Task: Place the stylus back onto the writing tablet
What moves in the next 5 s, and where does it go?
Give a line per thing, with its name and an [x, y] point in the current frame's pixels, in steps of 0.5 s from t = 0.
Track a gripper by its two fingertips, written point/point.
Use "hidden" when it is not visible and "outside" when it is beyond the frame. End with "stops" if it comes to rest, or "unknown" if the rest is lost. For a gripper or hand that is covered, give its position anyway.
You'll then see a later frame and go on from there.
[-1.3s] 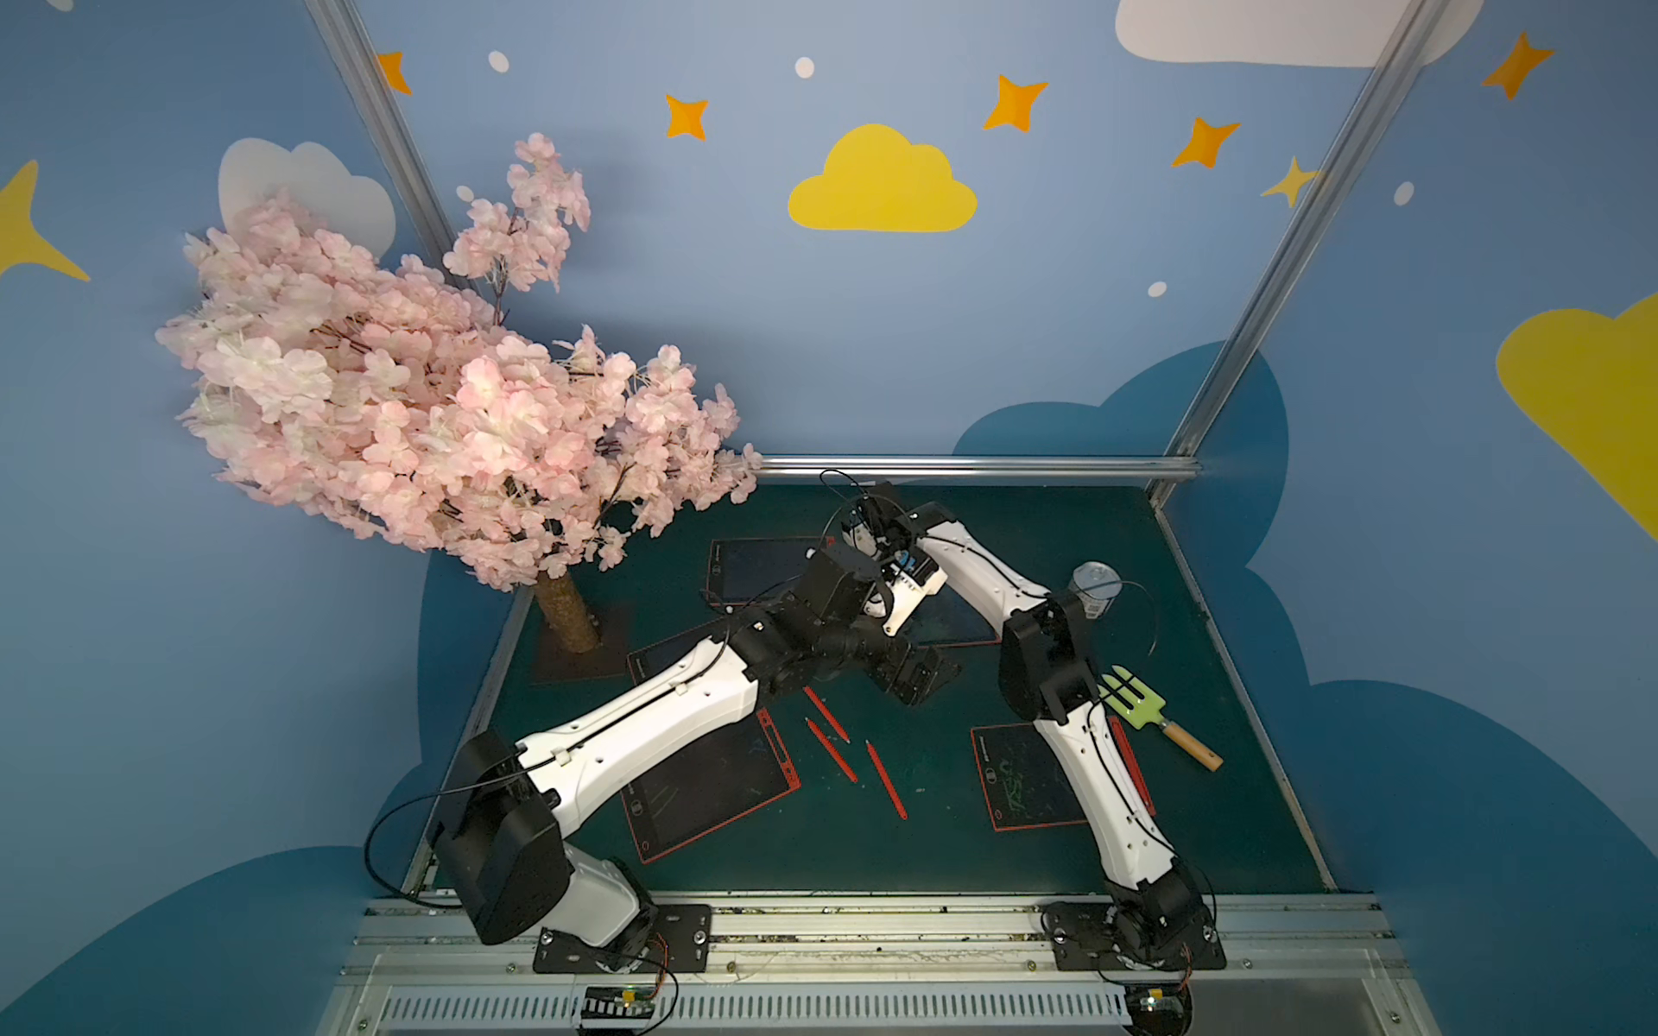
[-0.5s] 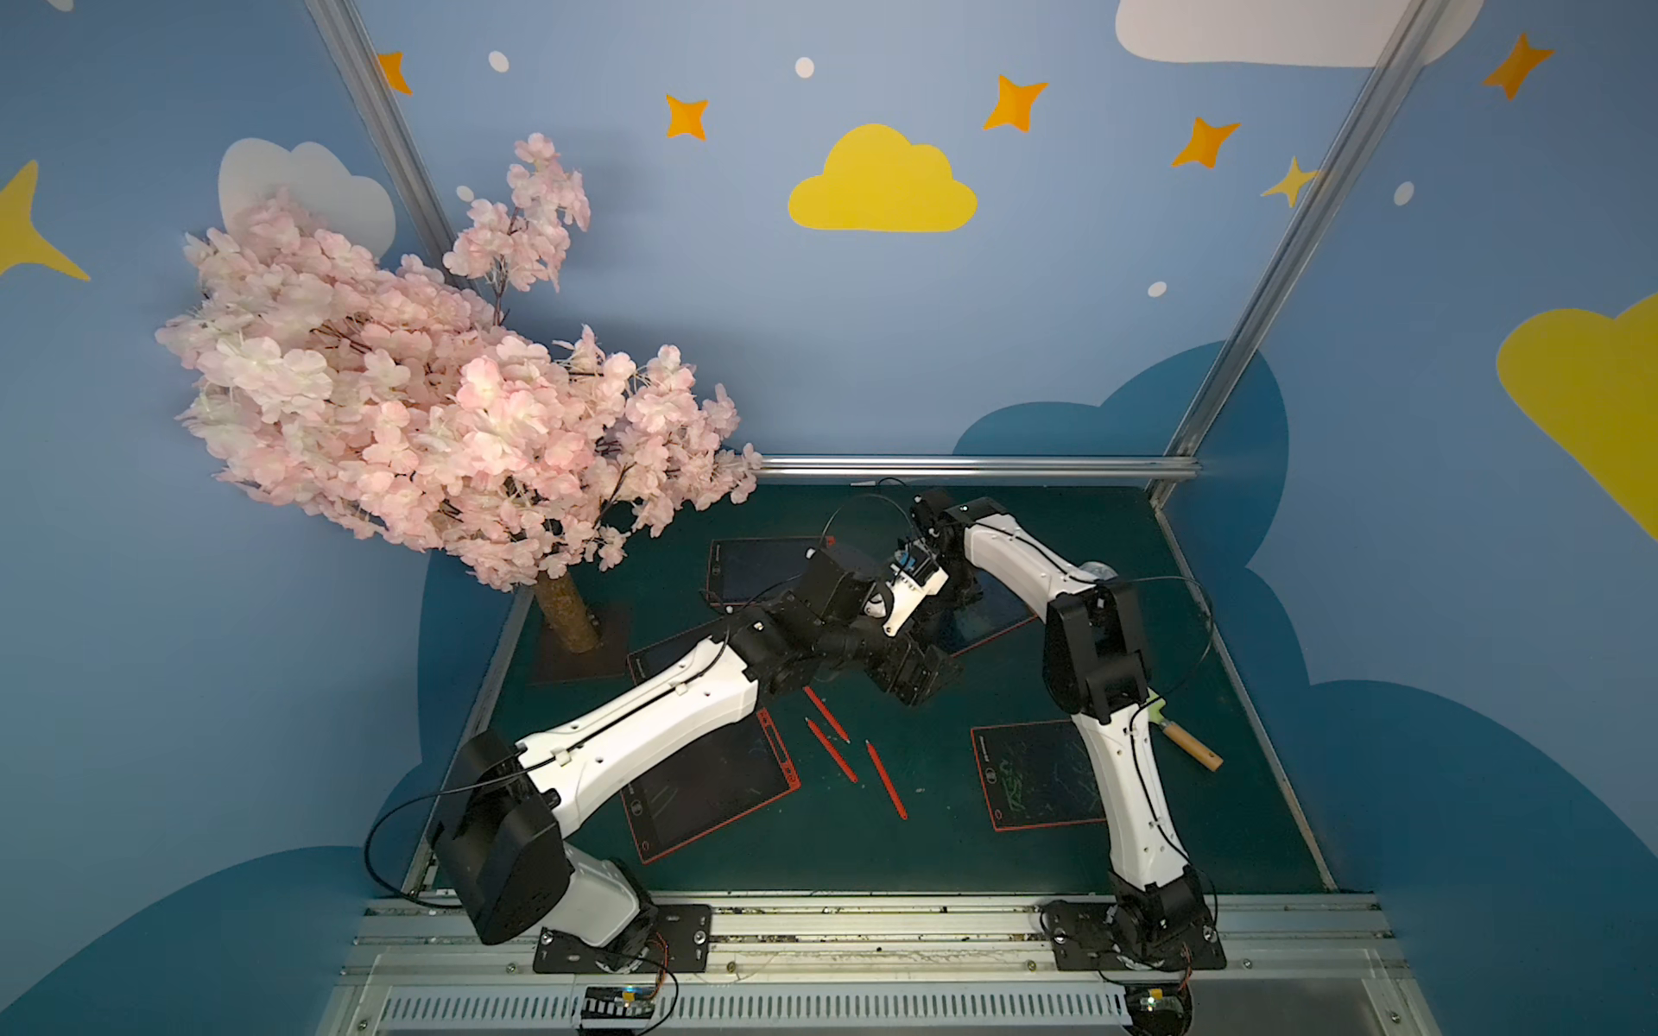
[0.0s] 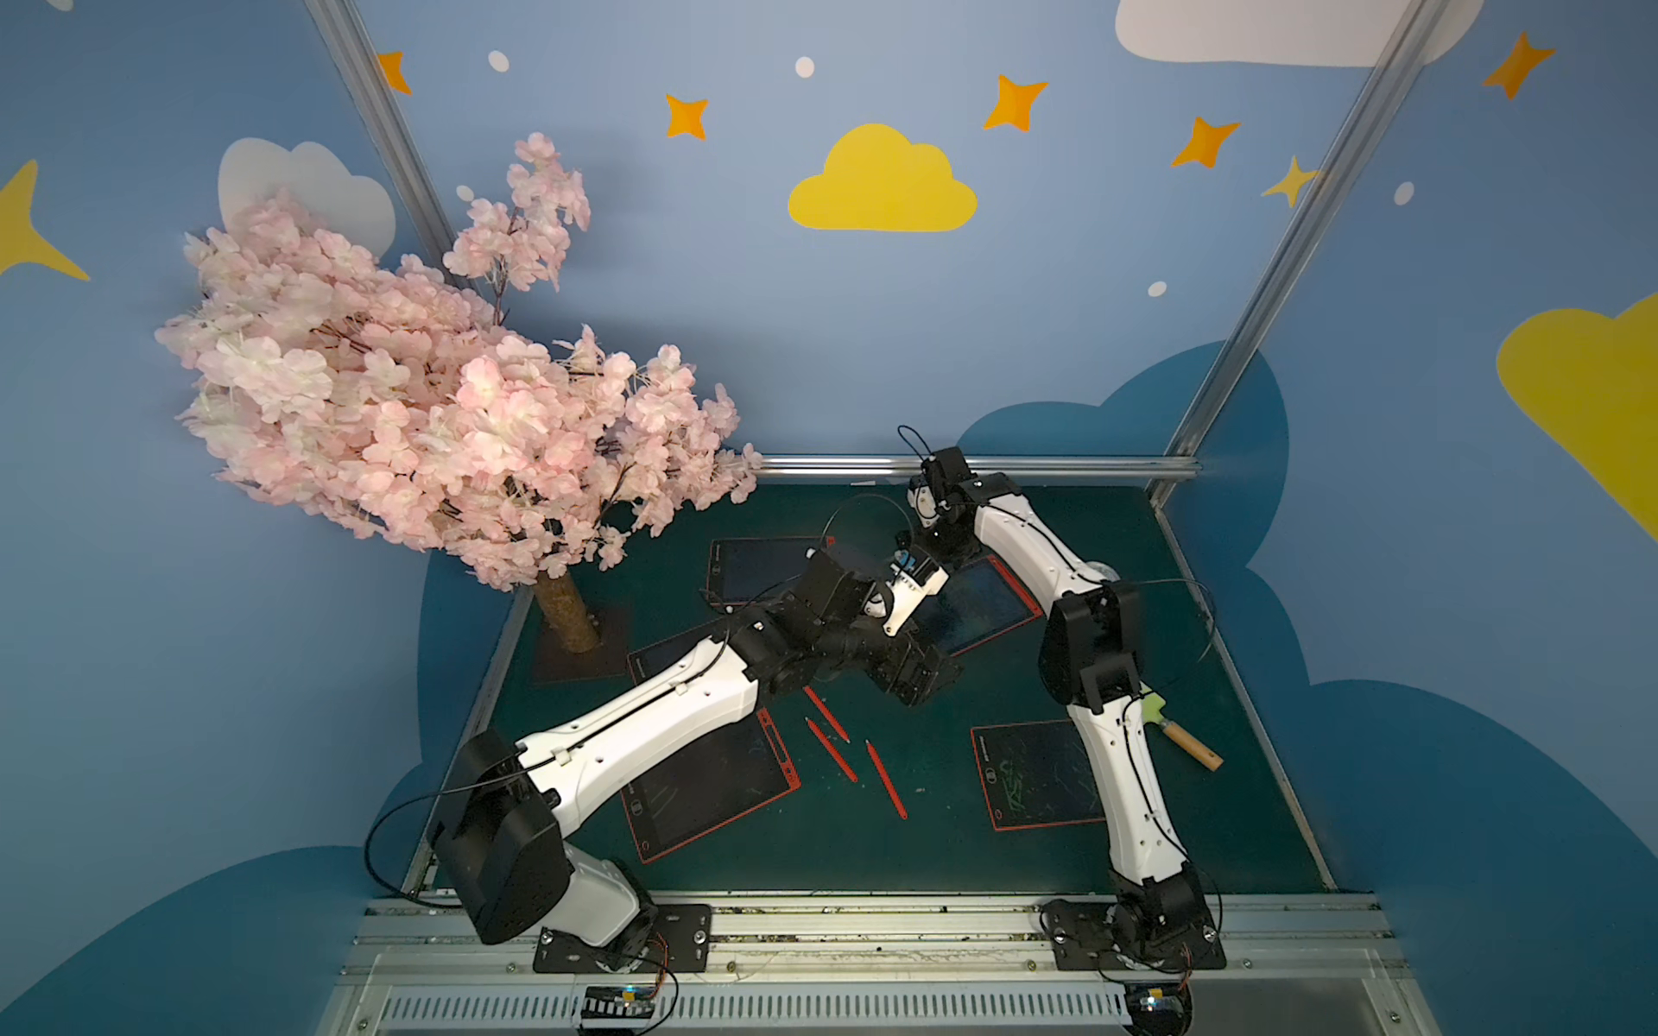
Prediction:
red-framed writing tablet: [971, 611] [979, 628] [987, 644] [995, 660] [997, 665] stops
left gripper: [940, 699]/[961, 666] [943, 698]/[964, 665] [946, 698]/[966, 664] [948, 697]/[969, 663] [919, 695]/[939, 662] [889, 693]/[910, 661] [855, 705]/[876, 673] [811, 766]/[832, 732] [803, 793]/[824, 759] stops
right gripper: [927, 575]/[951, 567] [940, 591]/[965, 584] [953, 606]/[980, 600] [966, 622]/[995, 616] [949, 656]/[973, 658] [931, 690]/[950, 700] [914, 724]/[930, 739] [899, 757]/[916, 769] [880, 779]/[901, 789] stops

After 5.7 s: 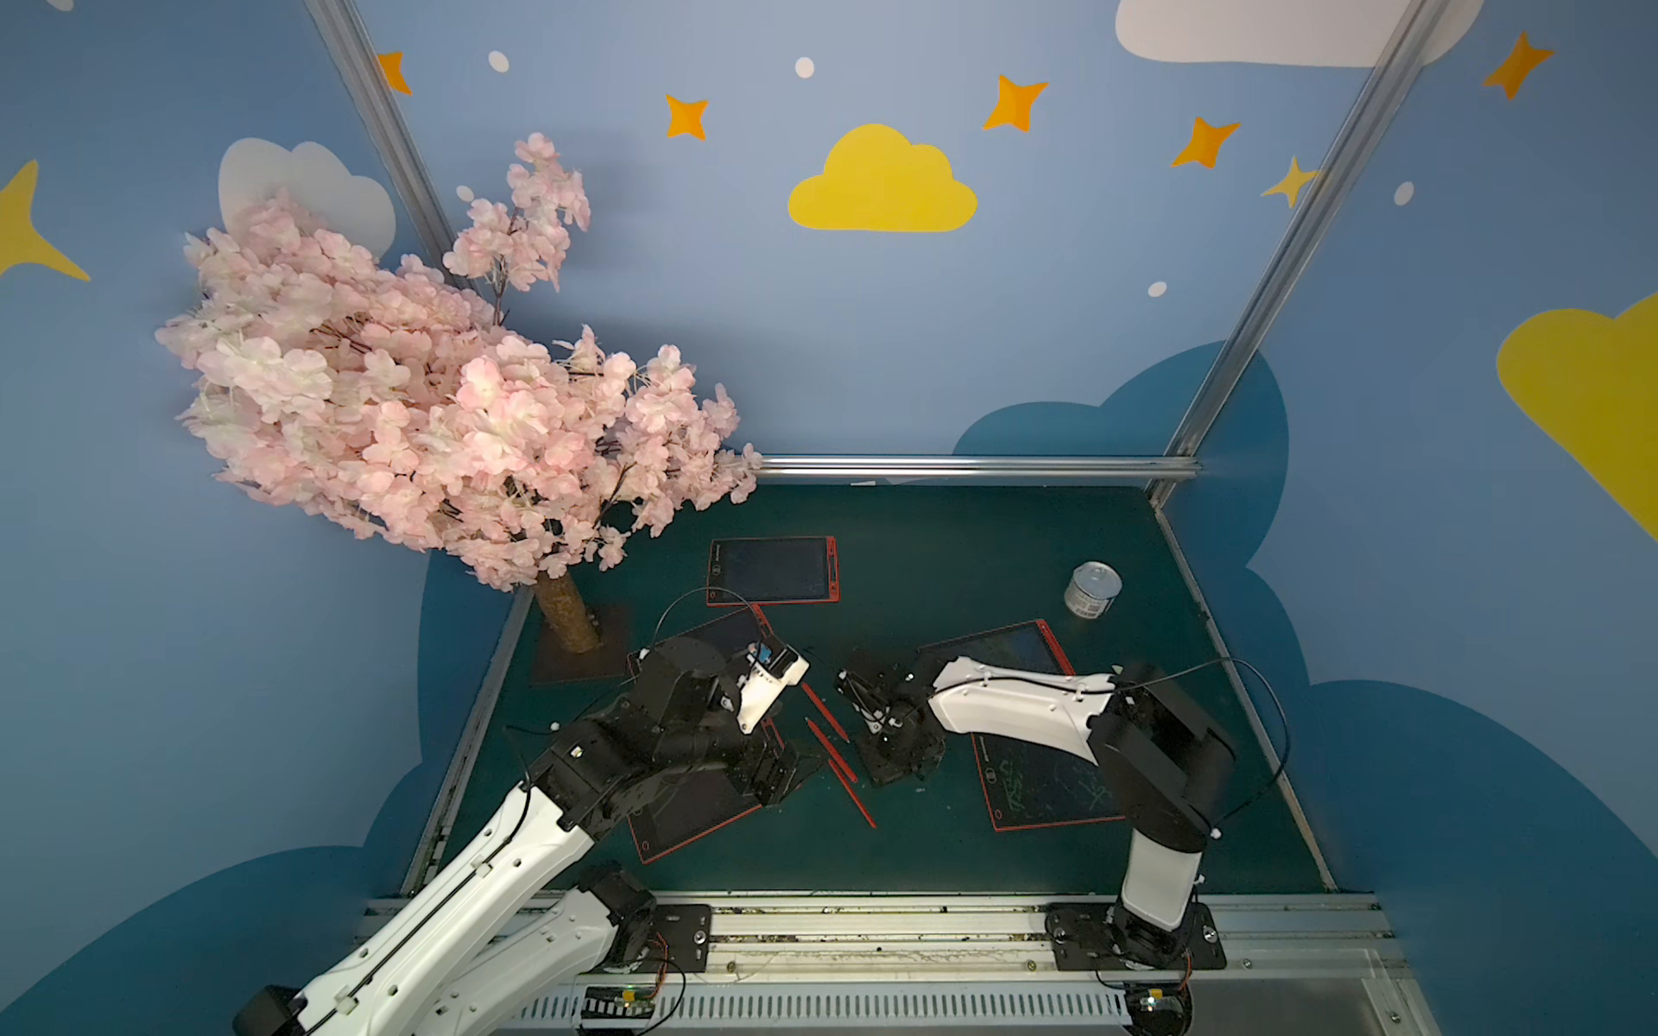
red stylus: [852, 790] [829, 800] [829, 800] [829, 800] [829, 800] [832, 799] [836, 796] [855, 793] [892, 778] [930, 755] [946, 728]
left gripper: [803, 793]/[824, 759] [803, 793]/[824, 759] [793, 788]/[814, 754] [783, 786]/[804, 752] [771, 789]/[792, 755] [766, 790]/[787, 756] [764, 790]/[785, 756] [769, 790]/[790, 756] [785, 785]/[806, 751] [820, 762]/[839, 728] [858, 728]/[873, 694]
right gripper: [873, 777]/[894, 782] [870, 777]/[891, 782] [848, 785]/[870, 792] [830, 791]/[852, 798] [818, 794]/[839, 798] [816, 794]/[835, 795] [820, 793]/[836, 791] [842, 789]/[855, 787] [883, 773]/[893, 771] [922, 749]/[932, 749] [940, 720]/[951, 720]

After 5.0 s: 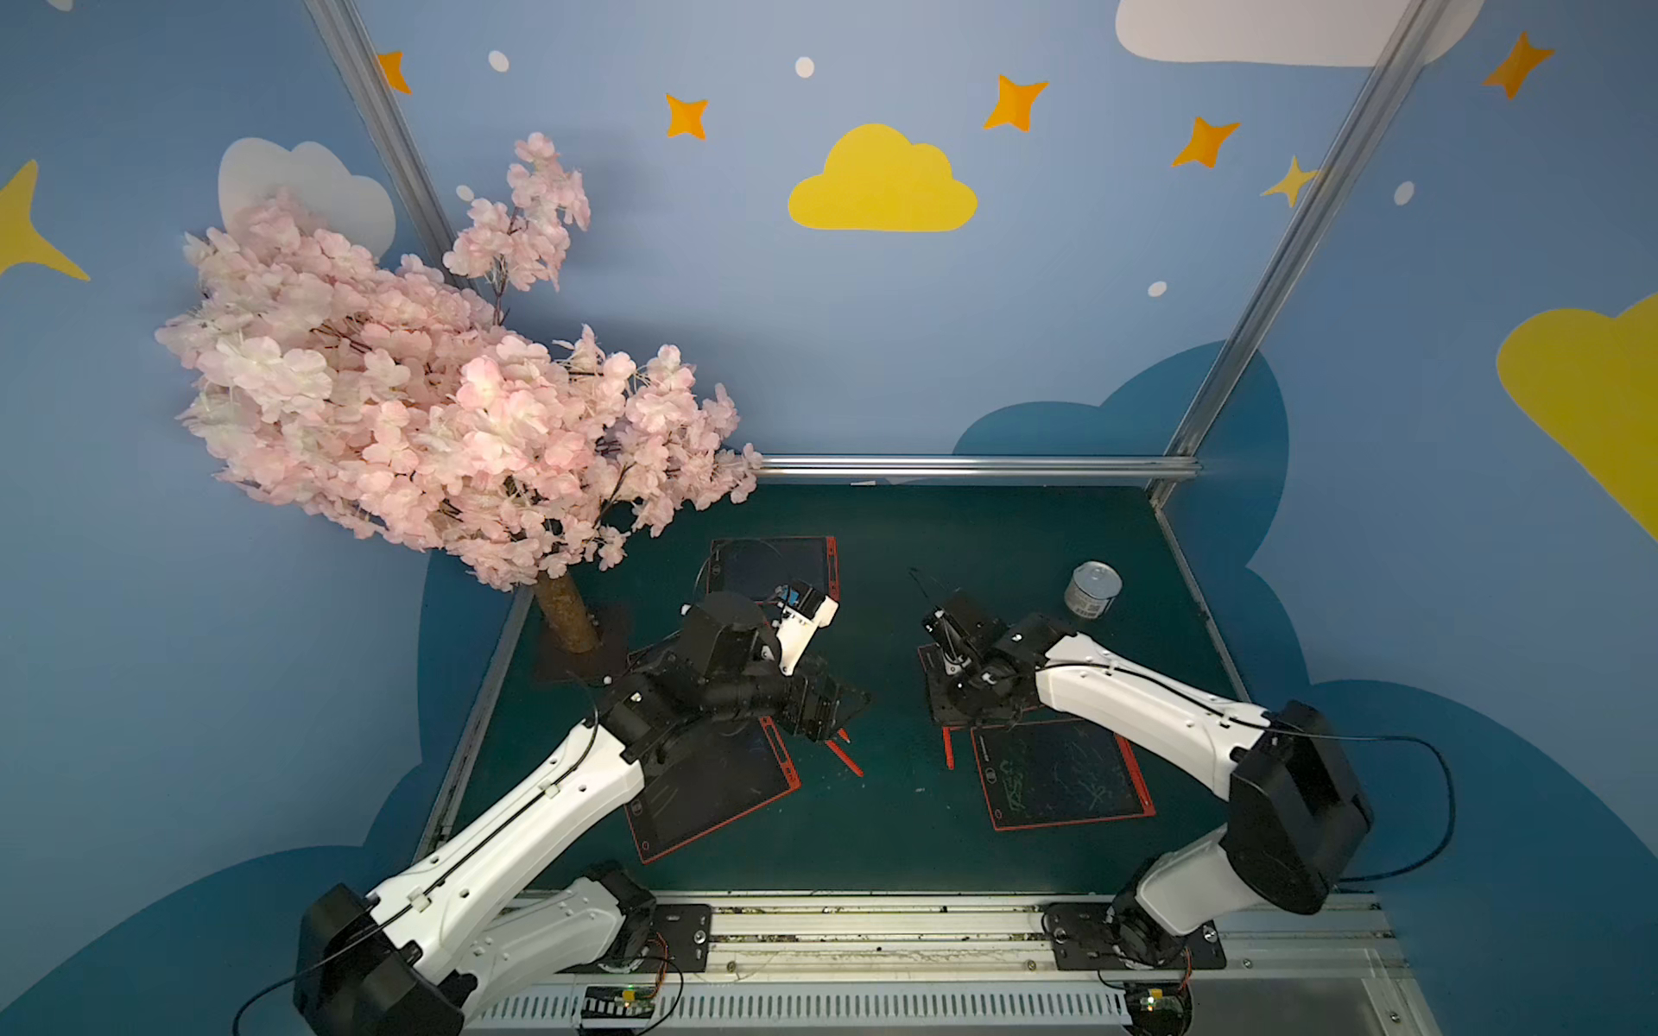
red stylus: [946, 728] [927, 706] [913, 694] [909, 695] [908, 698] [905, 697] [903, 694] [901, 692] hidden [839, 679] [839, 679]
left gripper: [858, 728]/[873, 694] [872, 726]/[880, 702] [888, 721]/[891, 701] [902, 713]/[903, 698] [911, 710]/[911, 698] [915, 710]/[915, 700] [916, 710]/[916, 701] [905, 714]/[907, 703] [868, 739]/[876, 720] [825, 775]/[842, 746] [801, 796]/[821, 762]
right gripper: [940, 720]/[951, 720] [922, 698]/[932, 698] [908, 686]/[919, 686] [904, 687]/[915, 687] [903, 689]/[913, 689] [901, 689]/[911, 689] [900, 689]/[910, 689] [907, 692]/[917, 692] [891, 684]/[902, 684] [852, 667]/[863, 667] [837, 660]/[847, 660]

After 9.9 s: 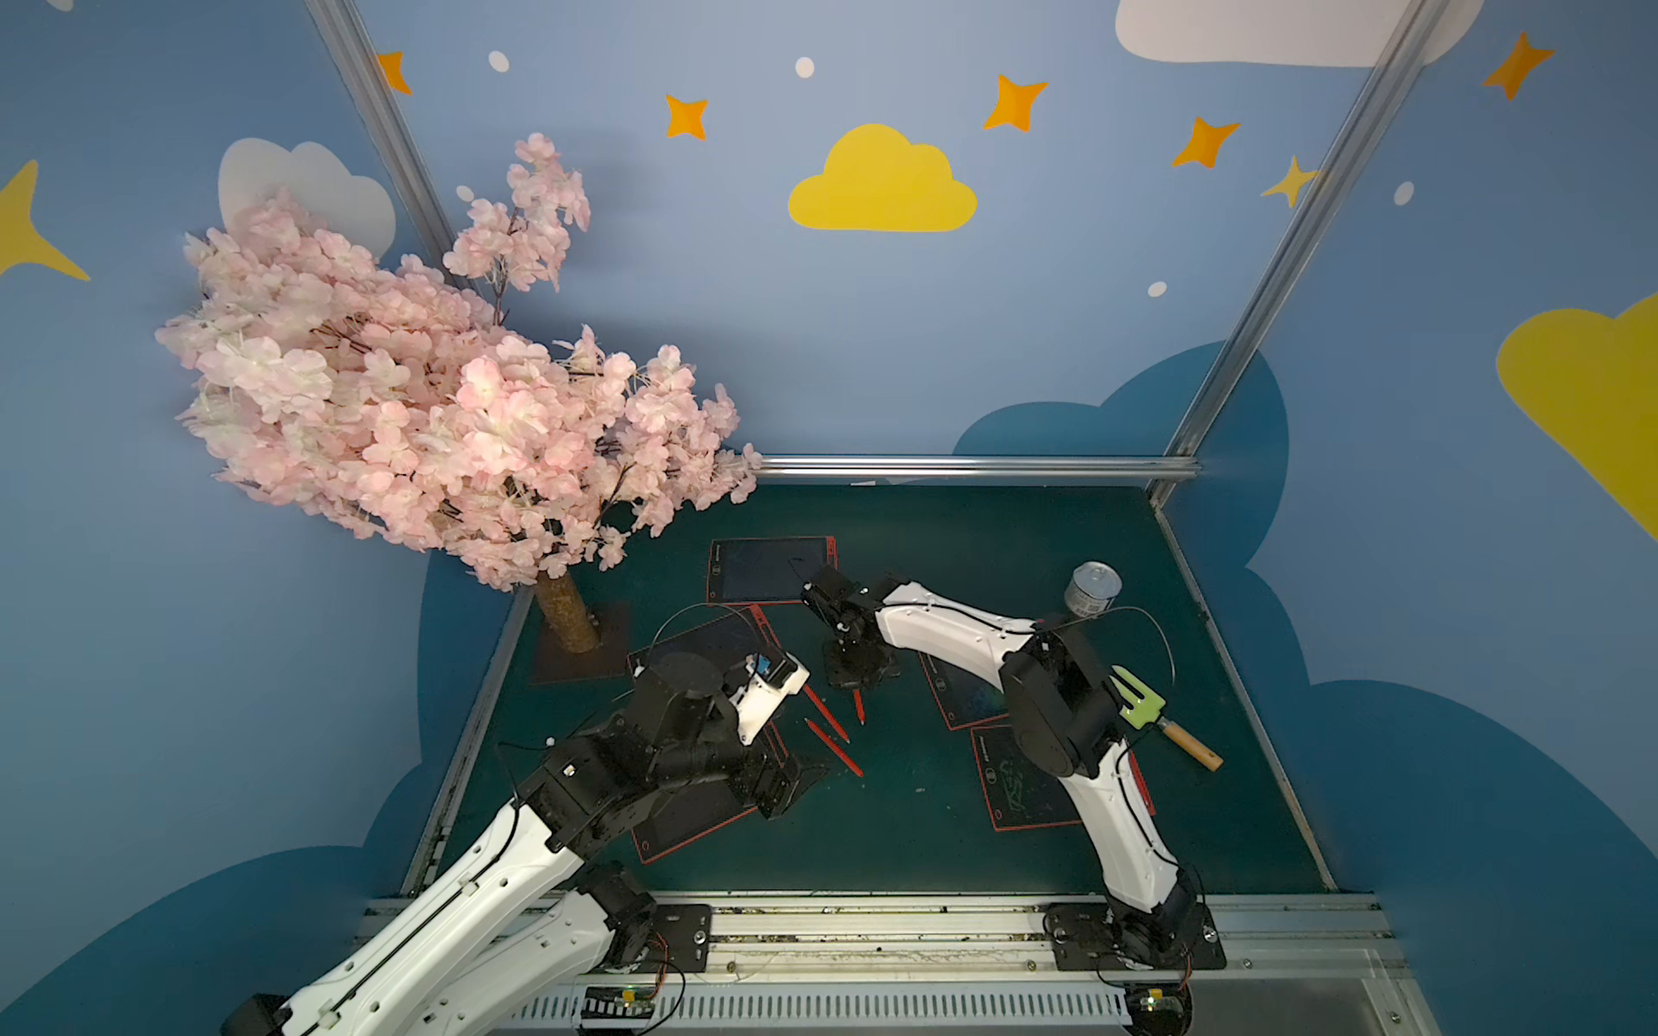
red stylus: [855, 686] [852, 686] [852, 685] [852, 683] [852, 681] [852, 681] [852, 681] [852, 679] [868, 667] [886, 656] [909, 642]
left gripper: [803, 798]/[824, 764] [803, 798]/[824, 764] [803, 798]/[824, 764] [803, 798]/[824, 764] [803, 798]/[824, 764] [803, 798]/[824, 764] [803, 798]/[824, 764] [803, 798]/[824, 764] [818, 783]/[837, 750] [839, 757]/[855, 724] [880, 694]/[887, 666]
right gripper: [850, 681]/[860, 681] [847, 679]/[858, 679] [847, 679]/[858, 679] [847, 677]/[858, 677] [846, 675]/[856, 675] [845, 673]/[855, 673] [845, 671]/[855, 671] [845, 671]/[855, 671] [860, 659]/[871, 659] [879, 646]/[888, 648] [904, 626]/[909, 634]

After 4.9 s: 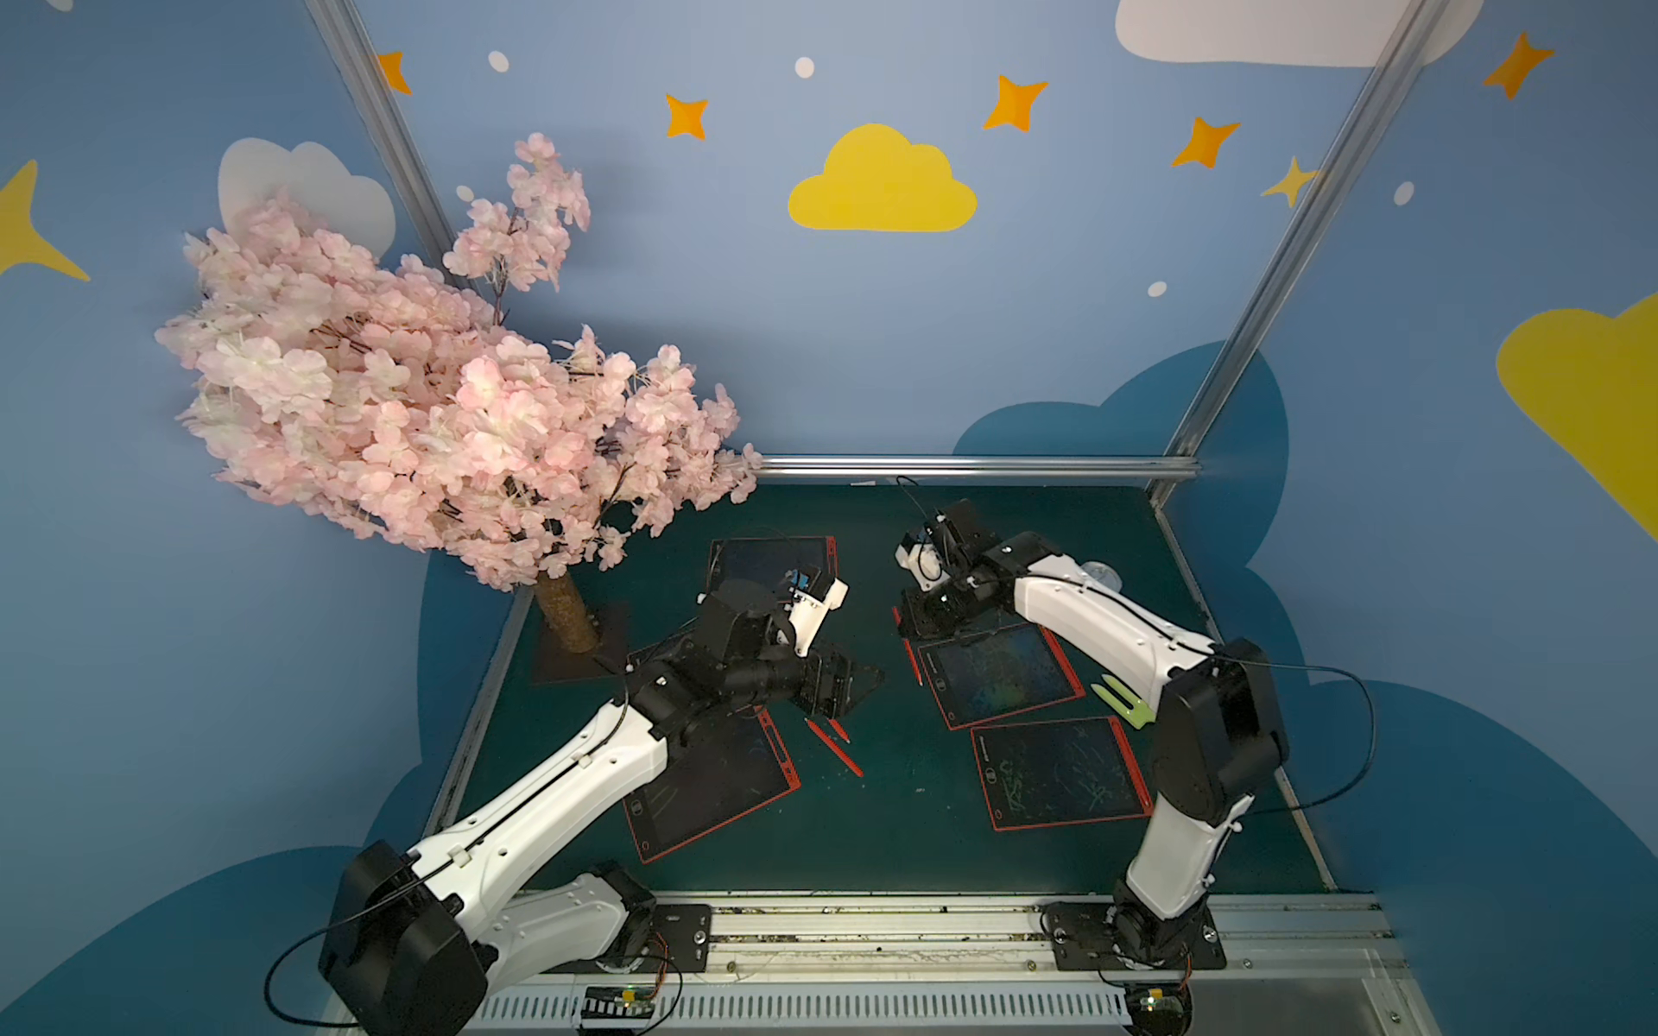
red stylus: [907, 647] [920, 619] [916, 614] [913, 608] [909, 603] [910, 604] [915, 611] [908, 613] [905, 618] stops
left gripper: [878, 697]/[886, 668] [889, 684]/[891, 658] [897, 663]/[899, 644] [906, 641]/[907, 630] [915, 622]/[915, 616] [915, 622]/[915, 617] [920, 627]/[920, 622] [909, 628]/[909, 614] stops
right gripper: [901, 632]/[907, 640] [915, 601]/[917, 609] [912, 596]/[914, 602] [909, 590]/[910, 596] [907, 585]/[907, 591] [906, 585]/[906, 591] [901, 585]/[901, 591] [897, 588]/[898, 595] [896, 595]/[898, 603] stops

